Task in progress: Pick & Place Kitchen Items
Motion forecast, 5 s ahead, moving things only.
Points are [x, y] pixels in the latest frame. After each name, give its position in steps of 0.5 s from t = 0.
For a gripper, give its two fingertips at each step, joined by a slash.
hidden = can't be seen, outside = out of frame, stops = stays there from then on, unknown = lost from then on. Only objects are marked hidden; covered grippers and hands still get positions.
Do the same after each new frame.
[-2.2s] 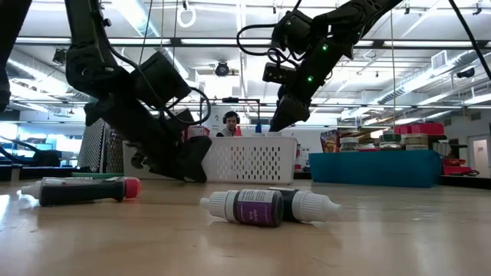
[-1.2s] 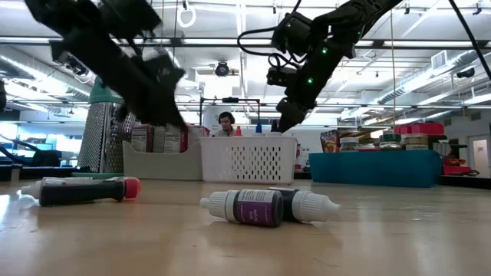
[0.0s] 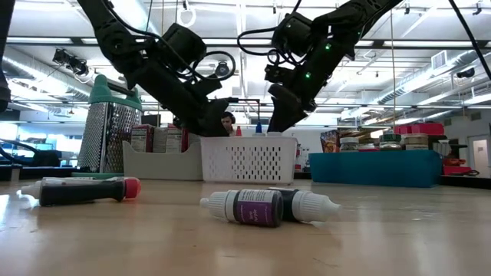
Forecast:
tube with orange cap: [109, 186] [109, 186] [109, 186] [109, 186] [109, 186] [109, 186] [115, 183] [148, 171] [180, 159] hidden hidden
robot's left gripper: [223, 140]/[229, 140] [230, 114]/[237, 114] [222, 88]/[225, 85] [194, 99]/[182, 91] [160, 156]/[138, 154] [140, 176]/[114, 176] [132, 184]/[104, 186] [133, 189]/[105, 193] [187, 162]/[182, 166] [225, 126]/[226, 129] [226, 130]/[227, 132]
robot's right gripper: [268, 134]/[275, 134] [273, 130]/[281, 128] [279, 92]/[287, 93] [267, 68]/[270, 73] stops

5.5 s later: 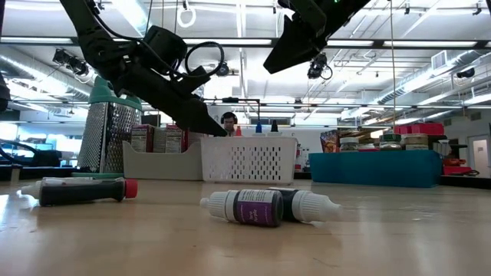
robot's left gripper: [224, 132]/[225, 134] [223, 134]/[225, 135] [223, 133]/[225, 135] [222, 134]/[225, 135] [234, 122]/[234, 123] [232, 107]/[229, 108] [206, 129]/[199, 131] [208, 130]/[201, 132] [206, 133]/[201, 137] stops
robot's right gripper: [265, 67]/[269, 71] [265, 67]/[269, 71] [264, 65]/[268, 70] [264, 65]/[268, 70] [264, 65]/[268, 70] [264, 65]/[268, 70] [262, 64]/[268, 72] [267, 70]/[268, 75] [284, 37]/[282, 58] [307, 92]/[304, 117] [304, 197]/[307, 193]

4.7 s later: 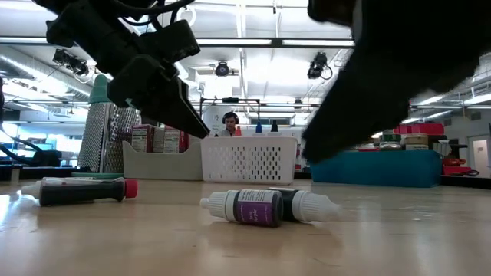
black dropper bottle with white cap: [298, 205] [298, 205] [291, 182] [280, 145] [272, 118] [275, 125] hidden hidden hidden hidden hidden
robot's left gripper: [206, 133]/[204, 135] [204, 135]/[202, 136] [204, 134]/[203, 136] [209, 129]/[208, 130] [209, 129]/[207, 131] [209, 130]/[207, 131] [208, 131]/[206, 132] [207, 132]/[204, 132] [207, 111]/[204, 109] [196, 47]/[194, 40] [196, 43]/[194, 36]
robot's right gripper: [310, 130]/[308, 150] [300, 215]/[304, 207] [298, 218]/[299, 213] [284, 112]/[288, 110] [268, 117]/[272, 116] [271, 130]/[278, 131] [276, 129]/[285, 128] [273, 42]/[274, 58] [267, 14]/[258, 40] [231, 206]/[233, 203] [224, 229]/[227, 221]

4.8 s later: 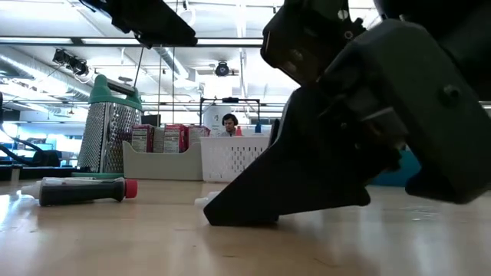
robot's left gripper: [196, 43]/[194, 36] [196, 43]/[194, 35] [196, 39]/[193, 29] [194, 35]/[188, 27] [194, 36]/[188, 27] [147, 98]/[139, 88] [90, 120]/[75, 115] [95, 131]/[86, 130] [114, 143]/[106, 143] [103, 159]/[79, 157] [88, 173]/[64, 173]
robot's right gripper: [221, 226]/[226, 216] [224, 162]/[226, 160] [276, 85]/[281, 84] [279, 132]/[283, 131] [273, 130]/[282, 129] [271, 114]/[280, 113] [241, 48]/[245, 56] [245, 13]/[247, 25] [250, 9]/[251, 22] [256, 27]/[257, 37] [257, 30]/[257, 40]

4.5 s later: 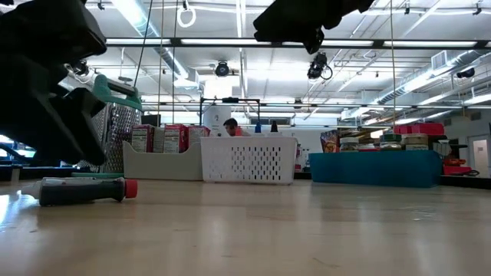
tube with white cap: [63, 188] [63, 187] [64, 186] [66, 185] [77, 180] [89, 176] [120, 163] [210, 125] [228, 129] [229, 136] [230, 136]
robot's left gripper: [103, 159]/[79, 157] [88, 173]/[64, 173] [68, 188]/[47, 192] [73, 183]/[66, 184] [84, 183]/[63, 188] [84, 192]/[60, 197] [117, 169]/[113, 171] [220, 124]/[221, 126] [225, 134]/[226, 136] [224, 143]/[226, 144] [229, 135]/[231, 137]
robot's right gripper: [256, 27]/[257, 37] [257, 30]/[257, 40] [258, 31]/[258, 42] [258, 31]/[258, 41] [258, 32]/[258, 42] [258, 31]/[258, 42] [258, 31]/[258, 42] [257, 30]/[257, 40] [261, 37]/[260, 46] stops

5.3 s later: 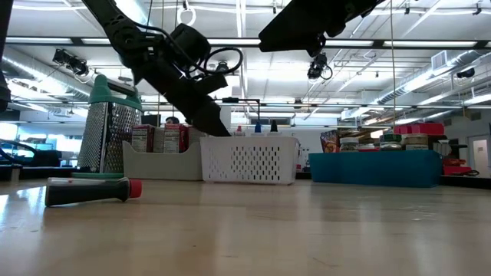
dark tube with red cap: [93, 191] [93, 191] [93, 191] [93, 191] [93, 191] [95, 190] [97, 189] [99, 188] [174, 157] [232, 126] [232, 134]
robot's left gripper: [228, 136]/[230, 138] [228, 124]/[233, 128] [205, 50]/[207, 42] [153, 8]/outside [133, 87]/[123, 69] [127, 171]/[113, 166] [132, 194]/[123, 193] [134, 200]/[124, 203] [194, 156]/[197, 159] [250, 117]/[254, 117] [238, 135]/[242, 135]
robot's right gripper: [261, 39]/[261, 48] [261, 39]/[261, 48] [258, 34]/[258, 44] [254, 28]/[254, 39] [251, 23]/[251, 35] stops

